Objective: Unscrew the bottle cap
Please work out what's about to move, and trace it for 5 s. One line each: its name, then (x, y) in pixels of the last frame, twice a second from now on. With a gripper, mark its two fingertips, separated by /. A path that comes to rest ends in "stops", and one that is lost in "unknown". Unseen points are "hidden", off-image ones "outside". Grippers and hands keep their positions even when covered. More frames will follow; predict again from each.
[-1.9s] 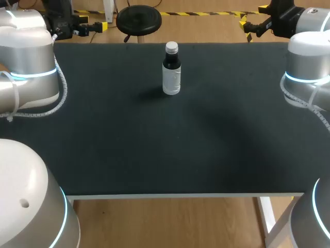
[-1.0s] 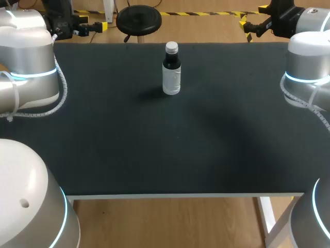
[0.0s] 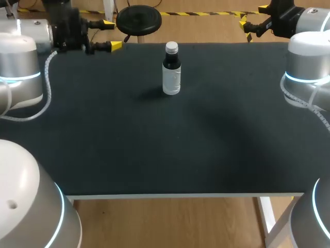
left gripper: (122, 45)/(115, 25) (134, 53)/(131, 34) (146, 61)/(146, 43) (155, 64)/(158, 46) (162, 65)/(166, 47) (167, 65)/(171, 48) (170, 65)/(175, 49) (173, 65)/(178, 49) (173, 63)/(178, 49) (172, 59)/(175, 49) (171, 57)/(173, 49)

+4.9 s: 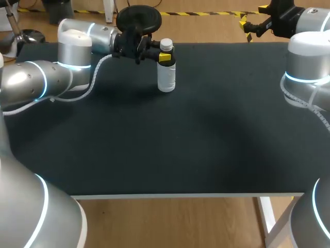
right gripper: (240, 23)/(259, 9) (240, 23)/(259, 9) (240, 23)/(259, 9) (237, 24)/(256, 9) (225, 26)/(243, 11) (211, 30)/(230, 15) (191, 38)/(211, 24) (170, 45)/(190, 31) (159, 47)/(178, 34) (153, 49)/(171, 36) (154, 46)/(168, 36)

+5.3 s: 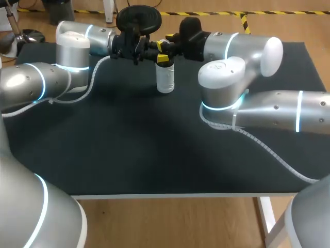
white bottle cap: (164, 44) (163, 45) (163, 45) (164, 46) (164, 46) (163, 44) (166, 39) (190, 32) (225, 45) (229, 65) (231, 73)
right gripper: (157, 44)/(166, 37) (156, 45)/(164, 38) (158, 46)/(163, 38) (159, 47)/(162, 39) (161, 47)/(160, 39) (161, 45)/(158, 37) (166, 39)/(160, 31) (190, 32)/(184, 25) (225, 45)/(220, 38) (228, 66)/(224, 59) (229, 74)/(225, 68)

